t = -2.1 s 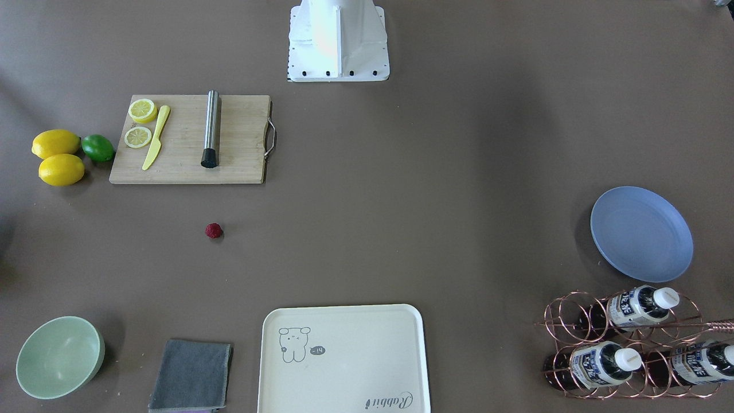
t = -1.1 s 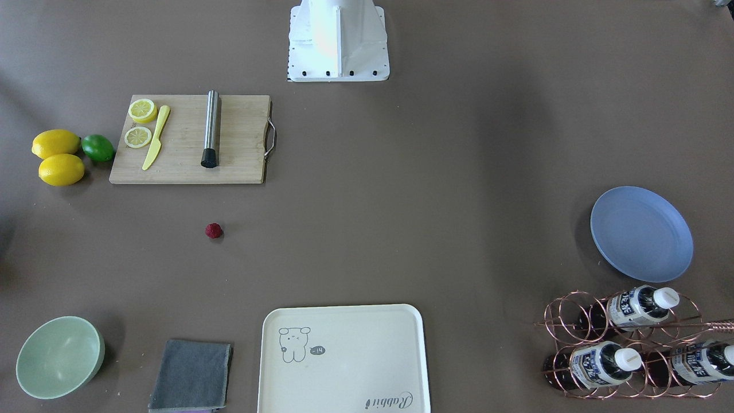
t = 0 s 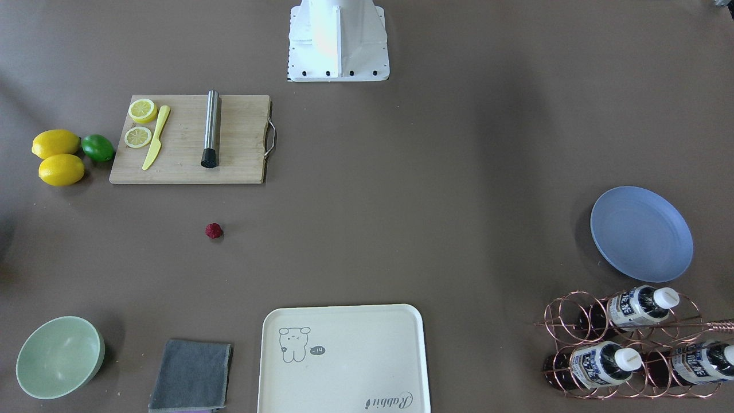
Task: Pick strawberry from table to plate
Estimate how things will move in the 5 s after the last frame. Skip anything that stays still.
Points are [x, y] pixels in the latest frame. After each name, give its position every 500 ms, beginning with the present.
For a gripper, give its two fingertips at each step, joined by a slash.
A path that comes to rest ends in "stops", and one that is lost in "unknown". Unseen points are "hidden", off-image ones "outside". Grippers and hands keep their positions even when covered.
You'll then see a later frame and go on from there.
robot's left gripper: outside outside outside outside outside outside/[707, 194] [721, 210]/[683, 210] [711, 223]/[676, 223] [703, 232]/[670, 232] [696, 232]/[668, 234] [689, 232]/[668, 234]

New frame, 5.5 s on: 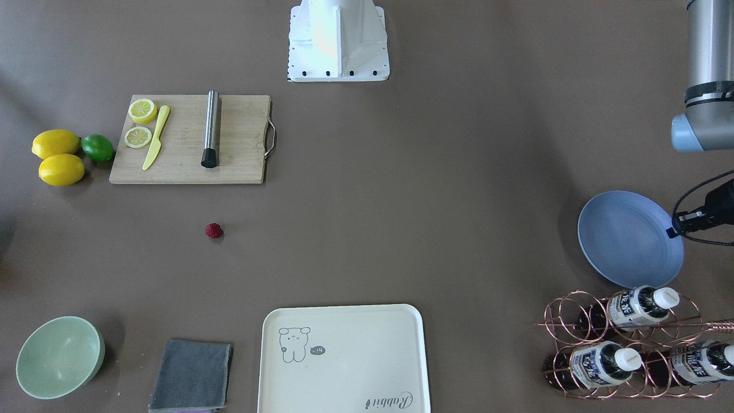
blue plate: [631, 239] [545, 221] [458, 203] [372, 186] [352, 185] [343, 185] stops
robot's left gripper: [671, 233]/[668, 234] [639, 222]/[638, 222] [523, 193]/[522, 193] [417, 174]/[415, 174] [392, 172]/[391, 173] [400, 172]/[380, 173] [445, 184]/[411, 186] [551, 198]/[514, 197] [647, 183]/[608, 179] [669, 175]/[629, 171] [669, 174]/[630, 170]
robot's right gripper: outside outside outside outside outside outside [23, 169]/outside [164, 185]/[117, 190] [232, 217]/[189, 221] [238, 226]/[200, 229] [230, 229]/[207, 231]

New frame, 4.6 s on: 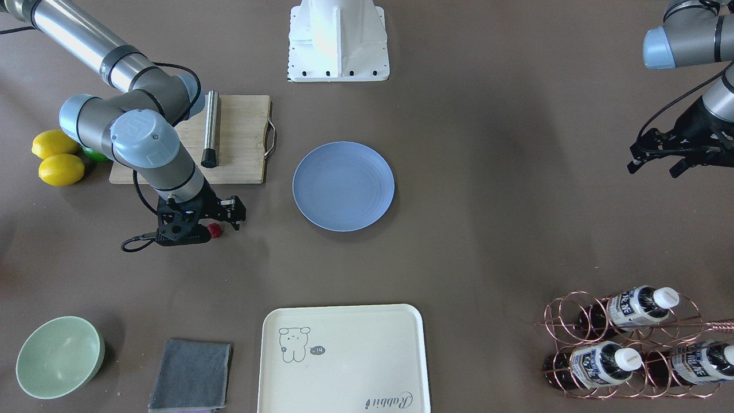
red strawberry: [213, 231] [214, 232] [245, 213] [279, 193] [300, 189] [321, 187] [341, 185] stops
robot's left gripper: [669, 174]/[629, 170] [670, 174]/[630, 170] [670, 175]/[630, 171] [669, 176]/[630, 172] [669, 175]/[630, 171] [670, 175]/[630, 171] [670, 175]/[630, 171] [670, 175]/[630, 171] [669, 175]/[630, 170] [691, 172]/[650, 168] outside/[733, 146]
robot's right gripper: [237, 226]/[200, 229] [228, 230]/[208, 232] [228, 229]/[214, 230] [291, 192]/[277, 193] [341, 170]/[328, 172] [347, 176]/[334, 178] [350, 185]/[337, 186] [352, 188]/[332, 190] [352, 189]/[313, 194] [238, 212]/[193, 218] [17, 218]/outside

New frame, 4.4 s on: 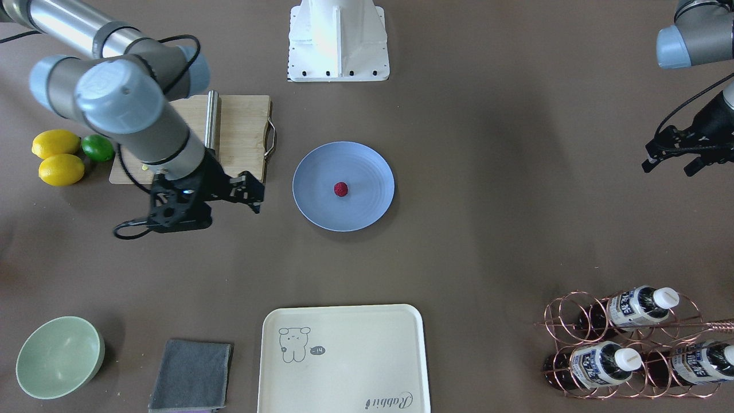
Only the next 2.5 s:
robot's left gripper: [684, 173]/[644, 169] outside/[722, 150] outside outside outside outside
robot's right gripper: [263, 209]/[219, 213] [47, 220]/outside outside outside stops

